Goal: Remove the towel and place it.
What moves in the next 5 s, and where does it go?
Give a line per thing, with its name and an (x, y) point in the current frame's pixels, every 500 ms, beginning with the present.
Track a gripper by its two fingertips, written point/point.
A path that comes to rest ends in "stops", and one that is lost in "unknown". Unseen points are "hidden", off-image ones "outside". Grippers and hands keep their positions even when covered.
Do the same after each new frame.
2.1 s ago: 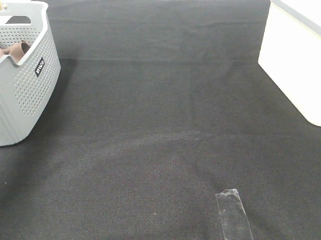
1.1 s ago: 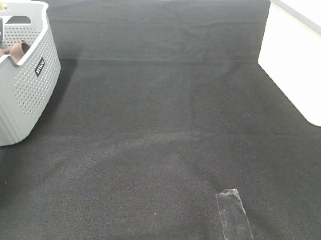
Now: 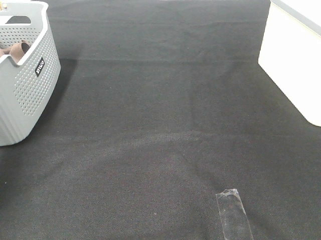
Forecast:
brown towel: (14, 53) (14, 53) (15, 42) (16, 31) (46, 32) (79, 35) (105, 37) (112, 35) (115, 38) (120, 38) (123, 39)
right gripper: outside outside outside outside outside outside (170, 40)/(179, 33) (138, 57)/(145, 51) (139, 69)/(142, 66) (156, 55)/(158, 53) (164, 55)/(166, 54)

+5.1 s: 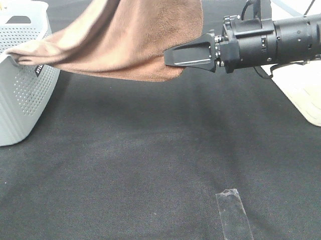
brown towel: (123, 40) (138, 47) (148, 44) (157, 40) (167, 36) (158, 42) (151, 34) (167, 33) (170, 37) (167, 35) (159, 52)
right gripper: (165, 58)/(167, 56) (194, 33)/(196, 31) outside outside outside outside outside outside outside outside outside

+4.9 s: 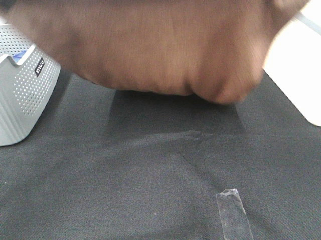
brown towel: (158, 45) (164, 96) (166, 152) (166, 171) (169, 175) (170, 174) stops
left gripper: outside outside outside outside outside outside outside outside outside (59, 134)/(97, 140) (64, 109)/(97, 112)
right gripper: outside outside outside outside outside outside outside outside outside (279, 124)/(317, 132) (269, 104)/(299, 111)

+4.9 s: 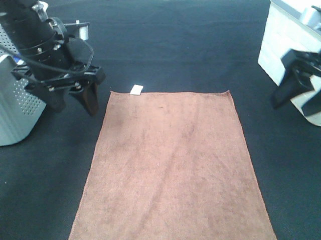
brown towel: (172, 173) (172, 173) (172, 173) (172, 173) (172, 173) (172, 173) (170, 172) (167, 165) (167, 152) (167, 149) (169, 148)
left gripper: (60, 110)/(94, 114) (76, 105)/(106, 108) (90, 101)/(117, 105) (101, 101)/(125, 103) (111, 102)/(129, 103) (119, 104)/(124, 105) (118, 98)/(121, 99) (112, 77)/(115, 77) (111, 51)/(114, 51) (112, 46)/(115, 46) (113, 45)/(116, 45)
right gripper: (274, 106)/(305, 113) (254, 98)/(281, 104) (238, 99)/(262, 103) (226, 102)/(248, 106) (213, 100)/(232, 101) (210, 100)/(223, 100) (217, 96)/(219, 96) (211, 78)/(214, 78) (212, 48)/(214, 48) (211, 43)/(214, 42) (211, 41)/(214, 41)

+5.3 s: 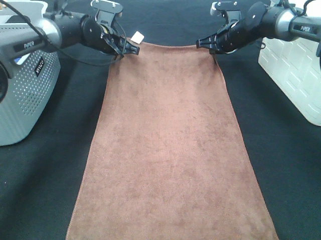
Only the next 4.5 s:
brown towel: (169, 152) (169, 157) stops
left gripper: (116, 55)/(119, 55) (117, 60)/(126, 61) outside outside outside outside outside outside outside outside
right gripper: (210, 53)/(213, 53) (204, 60)/(211, 60) outside outside outside outside outside outside outside outside

